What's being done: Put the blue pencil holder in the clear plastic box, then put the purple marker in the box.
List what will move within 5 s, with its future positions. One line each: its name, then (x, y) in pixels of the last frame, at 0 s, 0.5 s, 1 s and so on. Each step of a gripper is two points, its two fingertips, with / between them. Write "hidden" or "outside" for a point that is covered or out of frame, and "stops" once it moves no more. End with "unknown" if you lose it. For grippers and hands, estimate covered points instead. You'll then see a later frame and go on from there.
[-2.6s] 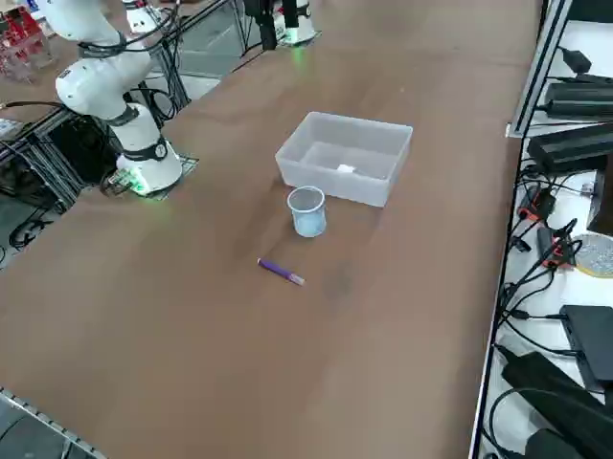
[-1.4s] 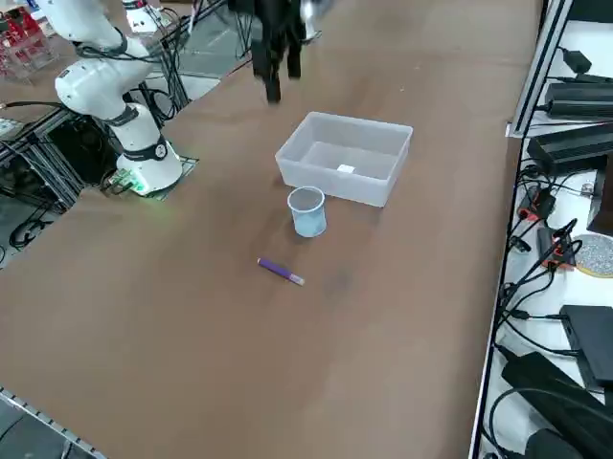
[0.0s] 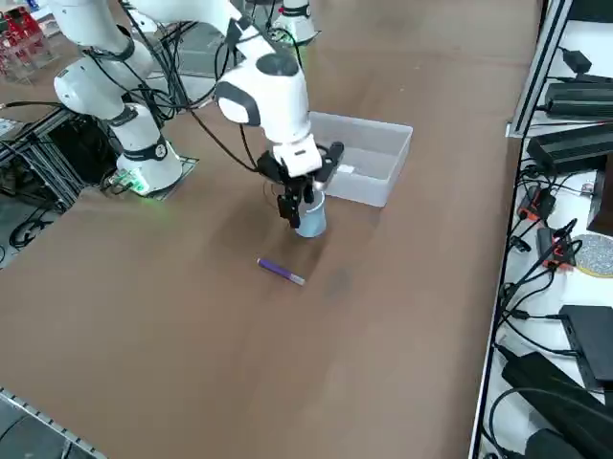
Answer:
blue pencil holder: (307, 211) (308, 210) (309, 210) (322, 178) (339, 136) (353, 110) (357, 127) (359, 138) (357, 142) stops
gripper: (295, 227)/(309, 203) (297, 228)/(304, 215) (301, 220)/(302, 218) (302, 190)/(303, 188) (333, 128)/(334, 126) (346, 115)/(347, 113) (354, 136)/(355, 135) (353, 146)/(353, 145) (353, 149)/(354, 147) (354, 152)/(354, 151) (353, 155)/(356, 147)

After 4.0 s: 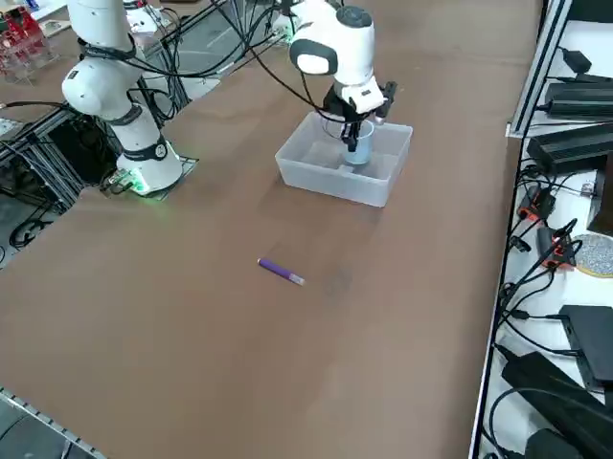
gripper: (353, 149)/(354, 147) (354, 152)/(354, 151) (353, 155)/(356, 147) (358, 148)/(367, 125) (339, 141)/(353, 115) (304, 202)/(322, 174) (284, 254)/(305, 228) (277, 274)/(296, 251) (273, 276)/(290, 255) (272, 276)/(288, 258) (268, 282)/(280, 266)

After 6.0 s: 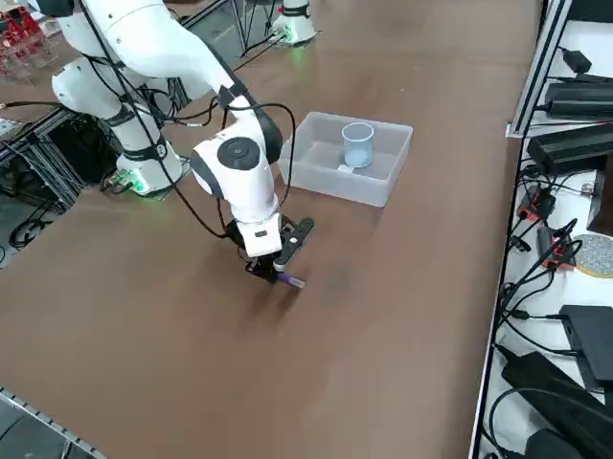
purple marker: (281, 275) (280, 266) (292, 232) (309, 189) (326, 146) (333, 145) (337, 158) (340, 167) hidden hidden hidden
gripper: (274, 278)/(278, 273) (273, 273)/(277, 268) (281, 221)/(284, 216) (316, 154)/(319, 149) (327, 137)/(329, 133) (334, 147)/(336, 143) (336, 160)/(338, 157) (335, 172)/(337, 168) (334, 178)/(336, 175) (333, 181)/(339, 170) (339, 174)/(344, 165)

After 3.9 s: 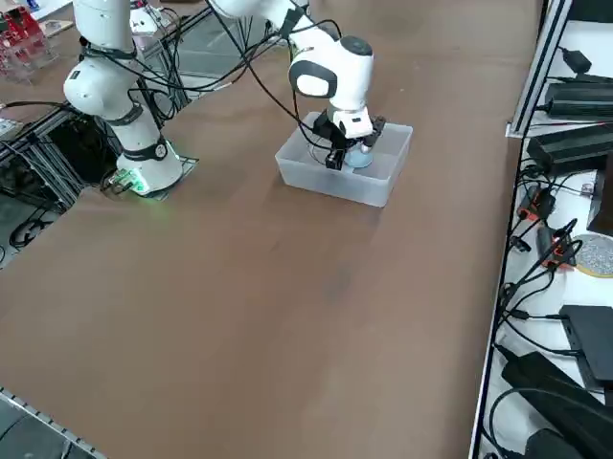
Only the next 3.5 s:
gripper: (334, 178)/(336, 174) (333, 180)/(338, 172) (337, 178)/(343, 168) (344, 156)/(349, 149) (340, 118)/(350, 107) (308, 73)/(328, 52) (286, 54)/(306, 31) (280, 40)/(301, 17)

